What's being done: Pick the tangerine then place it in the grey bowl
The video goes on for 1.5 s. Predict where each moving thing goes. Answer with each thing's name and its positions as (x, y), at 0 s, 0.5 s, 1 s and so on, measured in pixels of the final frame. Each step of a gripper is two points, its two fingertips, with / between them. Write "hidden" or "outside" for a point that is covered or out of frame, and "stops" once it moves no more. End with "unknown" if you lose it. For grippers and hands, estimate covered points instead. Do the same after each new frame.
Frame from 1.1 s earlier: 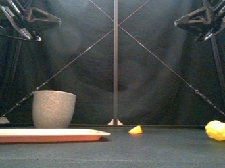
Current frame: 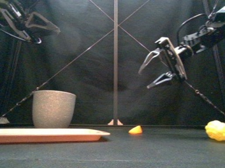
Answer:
right gripper: (139, 73)/(148, 87) (130, 105)/(144, 116) (131, 122)/(146, 130) (129, 127)/(146, 132)

